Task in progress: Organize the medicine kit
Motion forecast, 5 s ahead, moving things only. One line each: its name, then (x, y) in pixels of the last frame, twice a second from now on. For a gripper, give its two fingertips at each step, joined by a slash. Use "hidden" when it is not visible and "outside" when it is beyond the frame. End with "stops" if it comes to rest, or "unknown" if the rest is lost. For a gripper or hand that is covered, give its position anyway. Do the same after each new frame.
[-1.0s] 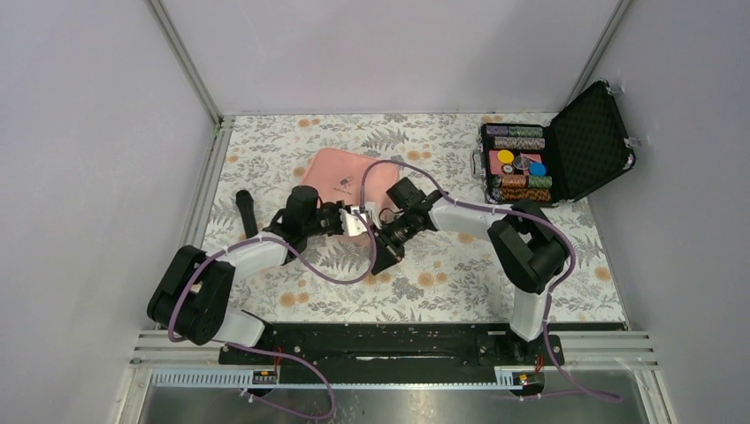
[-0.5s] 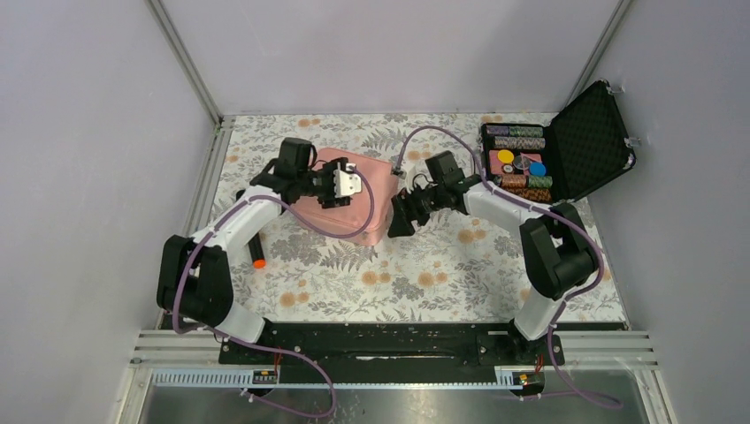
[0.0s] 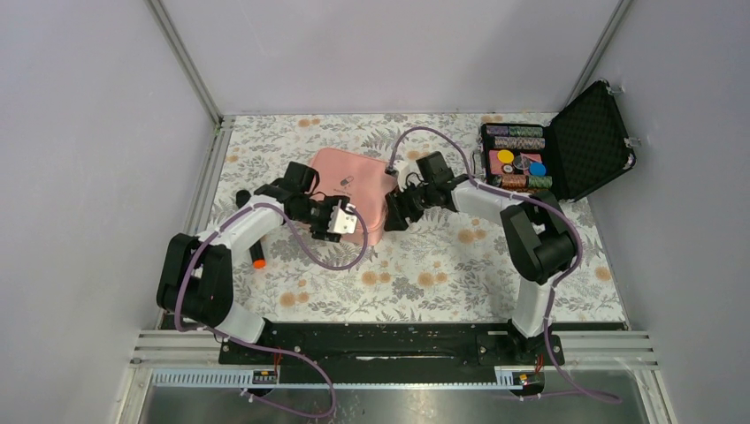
pink medicine kit pouch: (348, 194) (349, 189) (359, 186) (365, 180) (368, 175) (372, 170) (370, 168) (366, 166) (355, 166) (348, 161) (348, 153)
robot's left gripper: (348, 215)/(343, 235) (349, 211)/(346, 224) (354, 207)/(354, 218) (357, 204)/(358, 213) (353, 202)/(355, 208) (354, 202)/(358, 212) (342, 137)/(358, 141) (344, 156)/(345, 156) (333, 187)/(342, 189) (355, 192)/(357, 210) (373, 178)/(374, 180)
robot's right gripper: (384, 229)/(394, 218) (380, 224)/(380, 224) (388, 231)/(388, 231) (379, 235)/(379, 235) (367, 230)/(367, 230) (376, 220)/(376, 220) (429, 200)/(429, 200) (431, 192)/(431, 192) (414, 162)/(414, 162) (405, 165)/(405, 165) (402, 164)/(402, 164)

